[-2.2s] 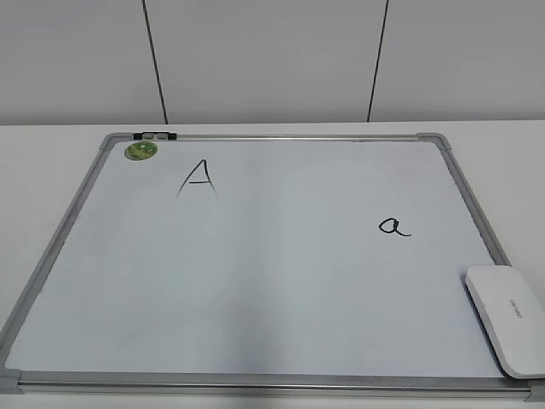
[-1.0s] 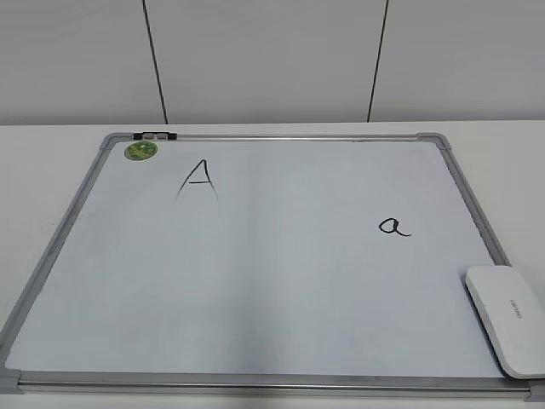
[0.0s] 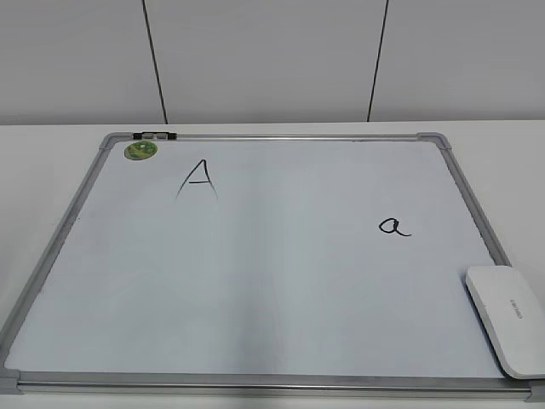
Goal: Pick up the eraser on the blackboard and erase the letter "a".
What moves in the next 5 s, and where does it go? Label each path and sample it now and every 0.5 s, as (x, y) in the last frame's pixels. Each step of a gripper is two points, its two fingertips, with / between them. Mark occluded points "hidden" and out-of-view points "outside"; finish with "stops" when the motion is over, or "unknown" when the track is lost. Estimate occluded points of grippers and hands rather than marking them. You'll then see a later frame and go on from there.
robot's left gripper: outside outside/(6, 131) (16, 165)/(66, 167) (56, 183)/(99, 184) (66, 188)/(100, 185) (74, 201)/(104, 197) (77, 202)/(96, 199) (82, 207)/(98, 204) (88, 209)/(99, 206) (94, 210)/(98, 209) (95, 210)/(97, 210)

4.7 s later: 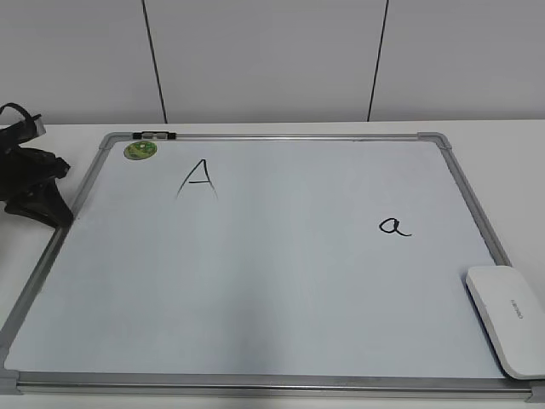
white whiteboard eraser: (511, 321) (511, 321) (511, 321) (511, 321) (511, 321) (511, 321) (511, 321) (511, 321) (513, 309) (506, 237) (454, 207)
robot's right gripper: outside outside outside outside (523, 315)/outside (502, 299)/outside (487, 322)/outside (481, 325)/(533, 320) (486, 321)/(533, 317) (480, 239)/(529, 235) (427, 196)/(469, 193)

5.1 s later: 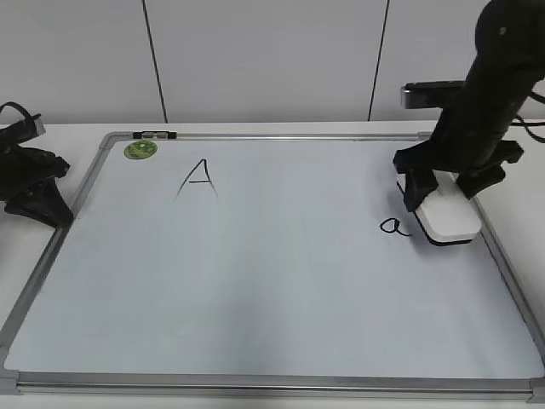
white whiteboard eraser: (438, 205) (421, 215) (416, 217) (384, 226) (387, 225) (408, 220) (387, 226) (367, 213) (399, 150) (492, 178) (475, 209)
robot's right gripper: (411, 204)/(451, 199) (393, 214)/(428, 207) (390, 219)/(424, 212) (341, 236)/(372, 222) (358, 229)/(390, 219) (399, 220)/(434, 210) (359, 231)/(391, 220) (330, 213)/(361, 200) (368, 148)/(405, 136) (471, 180)/(515, 177) (447, 204)/(488, 202)

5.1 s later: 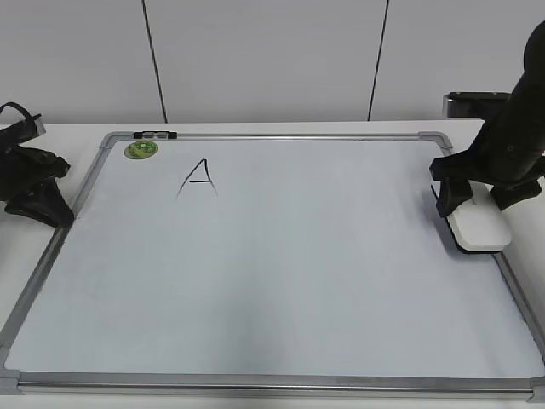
white whiteboard eraser: (470, 214) (458, 212) stops
robot's left gripper: (95, 211)/(98, 210) (95, 211)/(98, 211) (95, 211)/(98, 211) (92, 214)/(107, 209) (74, 147)/(101, 139) outside/(26, 2) outside outside stops
robot's right gripper: (444, 210)/(484, 208) (433, 208)/(471, 207) (431, 213)/(475, 212) (444, 169)/(489, 165) (449, 103)/(494, 100) outside outside stops

